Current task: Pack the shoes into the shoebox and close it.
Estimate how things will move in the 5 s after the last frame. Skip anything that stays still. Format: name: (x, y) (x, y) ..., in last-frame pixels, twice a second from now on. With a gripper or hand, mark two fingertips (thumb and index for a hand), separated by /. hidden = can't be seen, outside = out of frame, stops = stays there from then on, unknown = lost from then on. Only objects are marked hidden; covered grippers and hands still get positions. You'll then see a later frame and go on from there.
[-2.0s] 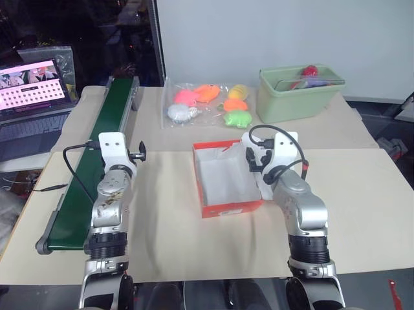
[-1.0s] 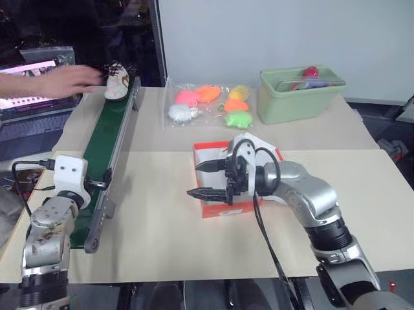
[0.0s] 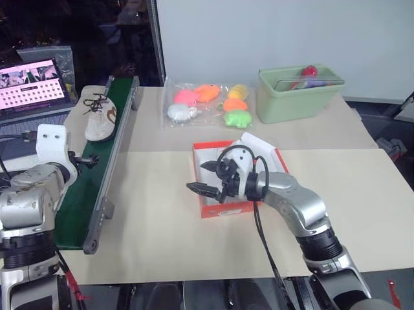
white shoe with brown laces: (101, 118) (90, 141) (86, 156) (89, 158) (86, 132) (159, 111) (175, 113) (175, 114) (174, 114) (172, 110) (173, 106)
left gripper: (55, 154)/(97, 157) (62, 155)/(103, 158) (72, 165)/(107, 169) (76, 163)/(107, 165) (71, 147)/(103, 151) (144, 127)/(170, 134) (159, 131)/(182, 139) (159, 131)/(182, 139) (159, 131)/(182, 138) (157, 128)/(181, 136) (151, 123)/(183, 136)
right gripper: (186, 185)/(200, 165) (188, 184)/(203, 167) (190, 181)/(205, 165) (190, 179)/(206, 163) (189, 174)/(206, 161) (187, 133)/(197, 134) (189, 126)/(197, 130) (174, 129)/(184, 132) (172, 125)/(181, 127) (173, 123)/(180, 125) (177, 117)/(183, 119)

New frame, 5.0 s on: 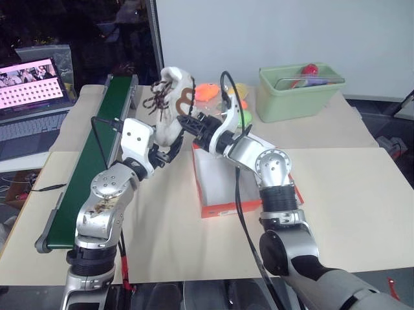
white shoe with brown laces: (173, 106) (228, 95) (236, 138) (235, 163) (234, 178) (233, 180) stops
white shoe with brown laces: hidden hidden hidden hidden hidden hidden (40, 60) (95, 80) (112, 96) (105, 114) (96, 137)
left gripper: (151, 123)/(183, 136) (166, 160)/(184, 176) (184, 168)/(197, 189) (184, 179)/(197, 201) (187, 173)/(199, 197) (185, 170)/(199, 194) (94, 132)/(134, 135) (77, 151)/(118, 154) (67, 166)/(107, 169) (67, 167)/(107, 169) (66, 169)/(107, 172)
right gripper: (177, 117)/(183, 119) (228, 107)/(233, 108) (242, 141)/(246, 139) (242, 164)/(246, 161) (238, 181)/(246, 169) (223, 163)/(228, 161) (213, 143)/(228, 130) (192, 179)/(204, 156) (180, 197)/(189, 173) (178, 199)/(186, 175) (182, 205)/(190, 180)

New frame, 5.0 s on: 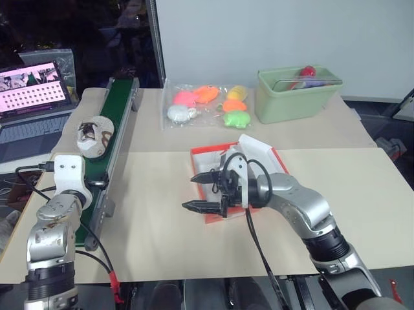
white shoe with brown laces: (96, 137) (92, 157) (97, 151) (165, 116) (193, 133) (194, 129) (208, 125) (235, 129) (234, 174) (233, 171) (249, 160)
left gripper: (66, 169)/(107, 172) (71, 165)/(107, 169) (83, 161)/(111, 165) (145, 140)/(170, 149) (173, 152)/(195, 165) (171, 149)/(196, 161) (167, 152)/(194, 167) (167, 162)/(189, 183) (176, 166)/(195, 190) (176, 172)/(195, 196) (179, 169)/(198, 193)
right gripper: (182, 205)/(190, 180) (184, 209)/(192, 183) (179, 195)/(190, 172) (188, 142)/(197, 150) (189, 118)/(199, 136) (188, 121)/(197, 130) (203, 122)/(209, 126) (227, 128)/(233, 129) (225, 174)/(231, 172) (224, 170)/(230, 169) (239, 160)/(245, 159)
human hand: outside (1, 142)/(5, 138) (1, 133)/(10, 133) outside outside outside (4, 152)/(19, 144) (6, 154)/(21, 145) outside outside outside

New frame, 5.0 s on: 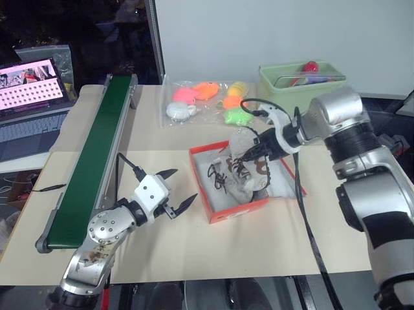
white shoe with brown laces: (232, 176) (233, 178) (232, 179) (230, 179) (227, 177) (228, 177) (225, 178) stops
white shoe with brown laces: (249, 160) (234, 167) (223, 179) (217, 188) (215, 186) (215, 187) (211, 188) (207, 188) (206, 184) (205, 187) (209, 188)
red shoebox with hinged lid: (243, 176) (244, 177) (243, 177) (241, 178) (239, 178) (239, 179) (236, 180) stops
right gripper: (239, 160)/(245, 159) (224, 167)/(230, 165) (216, 179)/(221, 177) (209, 190)/(215, 188) (202, 179)/(207, 177) (202, 168)/(206, 166) (204, 177)/(208, 175) (202, 177)/(206, 175) (202, 172)/(205, 170) (206, 167)/(210, 165) (237, 155)/(240, 153)

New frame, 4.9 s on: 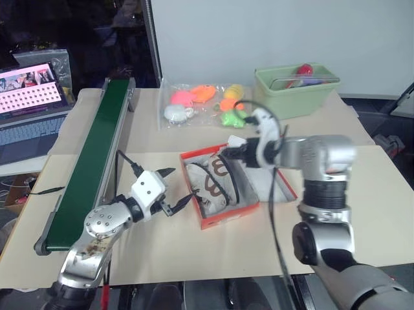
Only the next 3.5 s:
white shoe with brown laces: (222, 179) (231, 180) (229, 180) (226, 175) (225, 171) hidden hidden hidden
white shoe with brown laces: (206, 188) (215, 188) (213, 188) (213, 187) (213, 185) hidden hidden hidden
red shoebox with hinged lid: (234, 181) (242, 183) (239, 182) (236, 177) (236, 159) (229, 169) (223, 180) (223, 180)
left gripper: (175, 169)/(193, 193) (174, 175)/(191, 201) (176, 173)/(192, 199) (178, 168)/(194, 195) (178, 167)/(195, 194) (170, 176)/(188, 202) (162, 175)/(183, 199) (160, 165)/(184, 185)
right gripper: (221, 153)/(224, 151) (282, 169)/(286, 169) (271, 206)/(276, 212) (277, 192)/(281, 191) (283, 153)/(287, 150) (237, 163)/(241, 161) (203, 178)/(207, 176) (206, 179)/(210, 176)

